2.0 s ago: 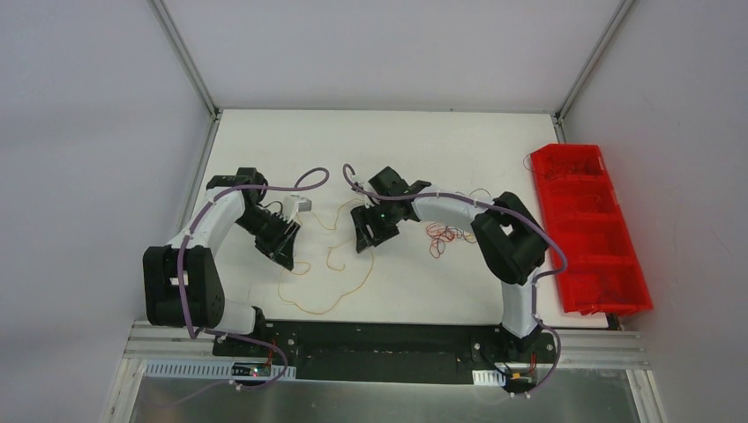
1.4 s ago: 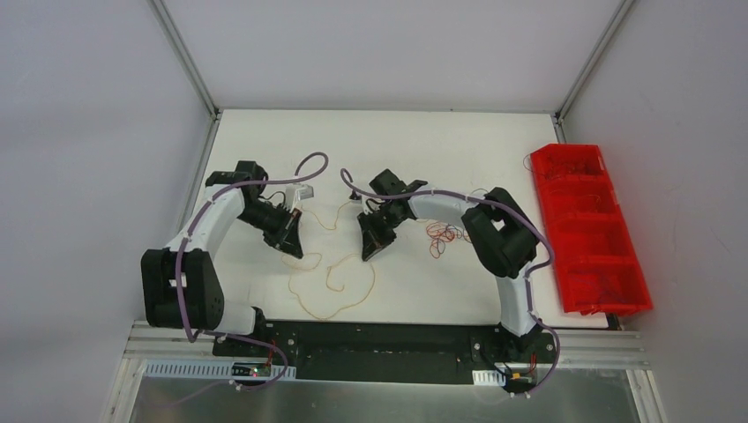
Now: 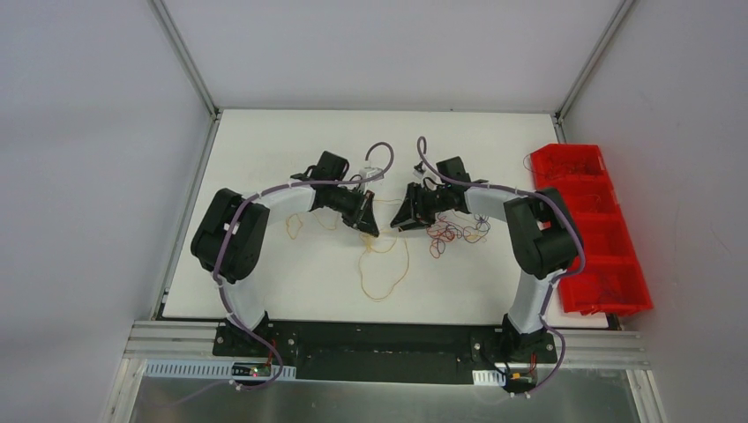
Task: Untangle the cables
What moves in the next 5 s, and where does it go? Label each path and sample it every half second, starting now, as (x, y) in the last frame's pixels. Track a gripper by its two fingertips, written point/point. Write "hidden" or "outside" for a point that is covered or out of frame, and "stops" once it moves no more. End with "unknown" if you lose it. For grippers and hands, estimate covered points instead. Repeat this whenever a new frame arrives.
yellow cable: (383, 262) (383, 261) (385, 248) (423, 211) (501, 219) (579, 227) (600, 219) (594, 222) (584, 233) (578, 238) (585, 236)
robot's left gripper: (379, 233)/(380, 233) (381, 229)/(381, 229) (379, 226)/(380, 226) (347, 172)/(364, 182) (345, 173)/(364, 181) (348, 169)/(367, 176) stops
robot's right gripper: (391, 225)/(398, 228) (387, 229)/(393, 231) (388, 232)/(388, 232) (433, 180)/(433, 180) (550, 164)/(550, 164) (619, 217)/(619, 217) (620, 202)/(620, 202) (605, 220)/(605, 220) (604, 225)/(604, 225) (598, 236)/(598, 236) (610, 228)/(612, 226)

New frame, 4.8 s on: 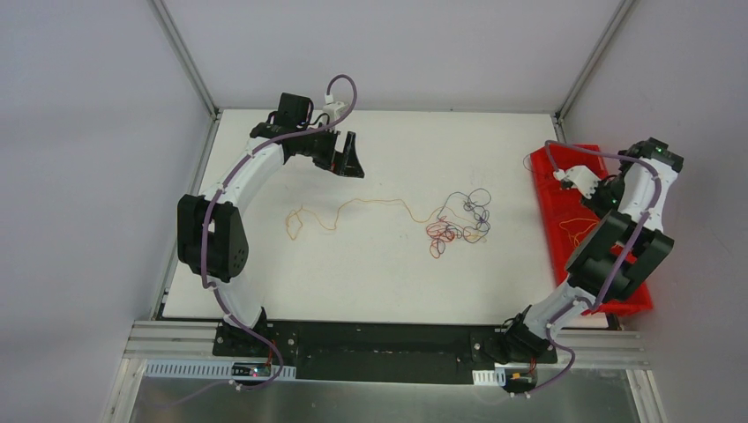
yellow cable: (374, 219) (374, 219) (374, 219) (373, 219) (368, 220) (365, 213) (366, 201) (369, 189) (390, 165) (420, 164) (427, 173)
red-orange cable: (442, 237) (442, 237) (442, 237) (442, 237) (442, 237) (438, 236) (427, 233) (415, 229) (365, 215) (353, 229) (352, 228)
black cable: (459, 223) (459, 223) (459, 223) (459, 223) (459, 223) (457, 222) (447, 216) (438, 214) (388, 215) (382, 224) (382, 224)
robot's left gripper: (345, 166)/(364, 174) (339, 167)/(359, 177) (322, 171)/(343, 181) (296, 205)/(313, 215) (268, 215)/(288, 221) (286, 215)/(293, 216) (302, 203)/(303, 203) (323, 204)/(323, 204) (318, 199)/(326, 200) (308, 197)/(321, 198) (308, 187)/(322, 189)
robot's right gripper: (607, 227)/(607, 227) (599, 231)/(610, 215) (524, 191)/(544, 175) (426, 195)/(441, 189) (400, 210)/(408, 205) (375, 180)/(375, 180) (370, 150)/(370, 150) (371, 134)/(371, 134) (406, 155)/(406, 155) (451, 72)/(451, 72) (441, 91)/(441, 91)

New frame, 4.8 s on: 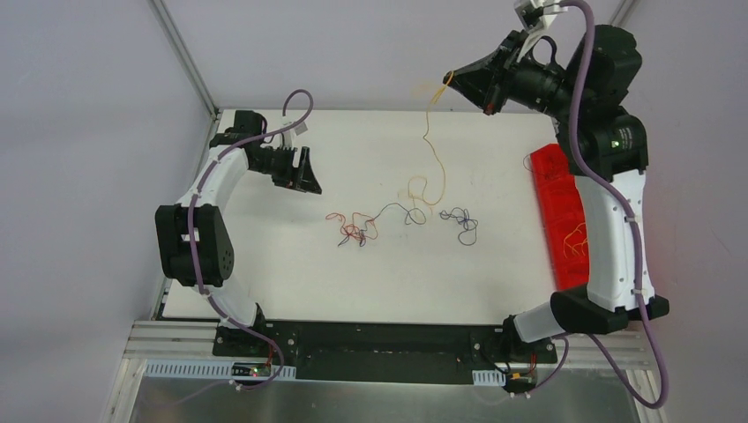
yellow cable: (429, 158) (423, 205) (417, 252) (415, 264) (414, 263) (414, 262) (413, 261) (413, 261) (411, 261) (406, 249) (414, 216)
robot's left gripper: (308, 188)/(322, 190) (308, 187)/(321, 190) (308, 188)/(322, 191) (308, 194)/(321, 197) (307, 195)/(321, 199) (306, 197)/(320, 201) (306, 200)/(319, 204) (305, 201)/(319, 205) (305, 201)/(319, 206) (305, 202)/(319, 205) (320, 172)/(332, 179)
robot's right gripper: (446, 77)/(446, 77) (446, 175)/(446, 175) (423, 232)/(423, 232) (413, 239)/(413, 239) (402, 244)/(410, 236) (403, 248)/(417, 233) (410, 245)/(429, 228) (416, 245)/(435, 230) (408, 250)/(418, 241) (409, 249)/(409, 249) (429, 200)/(429, 200)

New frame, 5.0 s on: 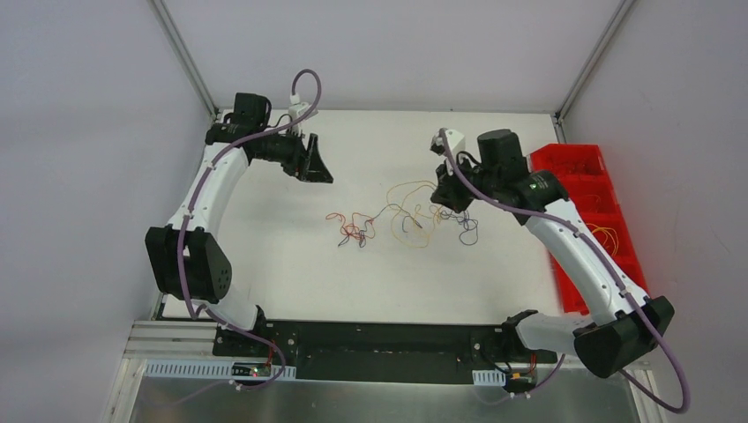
yellow cable: (416, 214) (491, 209) (561, 212) (580, 222) (584, 227) (586, 228) (588, 230) stops
robot's left gripper: (323, 171)/(334, 178) (357, 171)/(366, 181) stops
robot's right gripper: (431, 199)/(431, 199) (502, 183)/(502, 183) (586, 201)/(586, 201) (613, 213)/(613, 213) (628, 227)/(628, 227) (614, 231)/(629, 220) (583, 199)/(597, 195) (567, 195)/(579, 194) (579, 202)/(580, 202) (593, 226)/(593, 226) (584, 244)/(584, 244)

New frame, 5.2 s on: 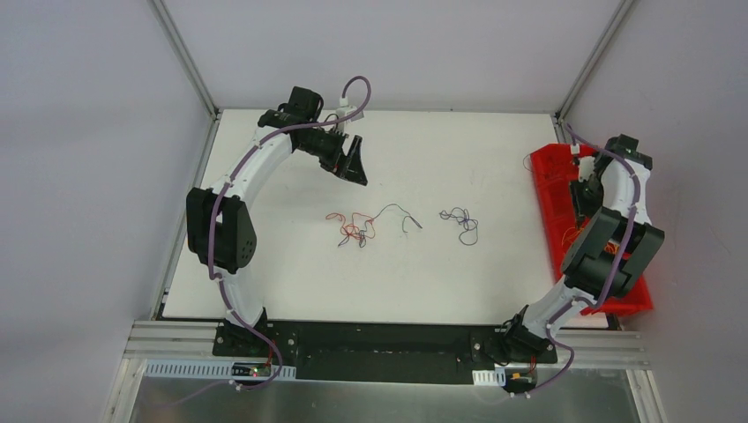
red-orange cable: (352, 228) (352, 228) (352, 228) (352, 228) (352, 228) (352, 228) (352, 228) (352, 228) (355, 228) (363, 229) (338, 220)
black cable: (380, 224) (380, 224) (380, 224) (380, 224) (380, 224) (380, 224) (380, 224) (380, 224) (381, 224) (385, 224) (398, 228)
dark blue cable: (462, 223) (462, 223) (462, 224) (464, 225) (511, 238) (566, 251) hidden hidden (598, 284) (598, 284) hidden
robot's left gripper: (353, 173)/(367, 181) (334, 167)/(354, 175) (329, 173)/(349, 183) (329, 174)/(349, 184) (331, 174)/(350, 184) (338, 171)/(355, 178) (340, 173)/(356, 179) (334, 187)/(351, 192) (332, 213)/(346, 213) (352, 226)/(361, 224) (317, 211)/(317, 211)
robot's right gripper: (578, 227)/(591, 226) (535, 193)/(562, 189) (465, 218)/(488, 213) (468, 230)/(475, 228) (508, 224)/(508, 224) (578, 256)/(578, 256) (617, 285)/(630, 276) (544, 219)/(562, 203) (415, 219)/(427, 211) (409, 223)/(409, 223) (459, 239)/(459, 239)

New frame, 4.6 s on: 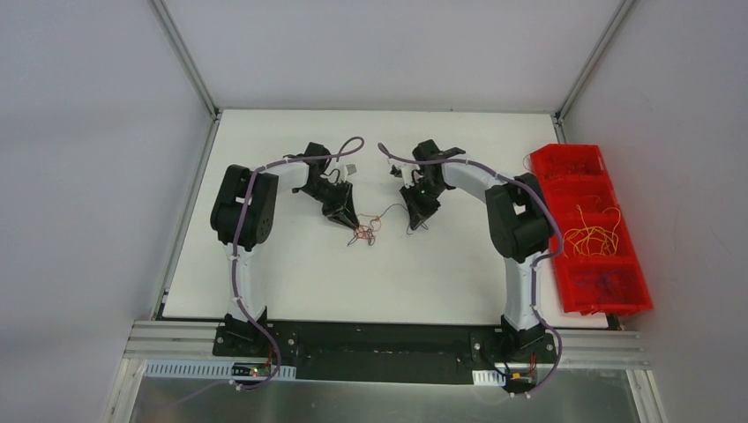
red-orange cable: (366, 229) (328, 216) (297, 206) (285, 201) (259, 198) (346, 192) (381, 206) (391, 227) (400, 248) stops
black cable: (386, 224) (403, 229) (417, 233) (425, 231) (496, 262) stops
robot's left gripper: (356, 226)/(359, 225) (293, 209)/(294, 209) (244, 206)/(245, 205) (236, 190)/(237, 190) (214, 200)/(215, 200) (323, 175)/(324, 175) (347, 193)/(348, 193) (362, 219)/(362, 219) (374, 230)/(375, 230) (385, 231)/(386, 231) (399, 236)/(399, 236)
robot's right gripper: (413, 227)/(413, 227) (476, 243)/(476, 243) (517, 251)/(517, 251) (531, 249)/(531, 249) (562, 250)/(562, 250) (497, 219)/(497, 219) (477, 228)/(491, 225) (439, 254)/(452, 235) (422, 270)/(424, 239) (410, 254)/(410, 228) (400, 248)/(400, 240)

